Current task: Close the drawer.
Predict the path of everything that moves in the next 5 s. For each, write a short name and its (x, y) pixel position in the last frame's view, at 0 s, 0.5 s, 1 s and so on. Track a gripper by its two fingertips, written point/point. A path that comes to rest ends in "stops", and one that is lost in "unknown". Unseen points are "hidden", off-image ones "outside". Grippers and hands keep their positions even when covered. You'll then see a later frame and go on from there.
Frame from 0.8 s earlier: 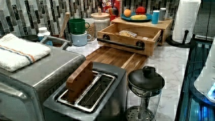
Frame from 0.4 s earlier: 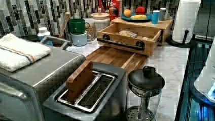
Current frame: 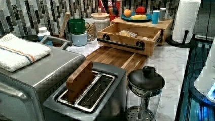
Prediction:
wooden drawer with black handle: (130, 38) (130, 38) (130, 38) (130, 38) (130, 38) (130, 38) (131, 37) (134, 35) (137, 33) (140, 31) (140, 30)
robot gripper: (106, 11)/(107, 10) (104, 21)/(105, 19) (103, 31)/(104, 29) (104, 37)/(106, 36) (109, 42)/(110, 41) (114, 47)/(115, 46) (117, 49)/(118, 47) (120, 46)/(122, 44) (124, 43)/(125, 41) (126, 40)/(127, 38) (127, 39)/(128, 37)

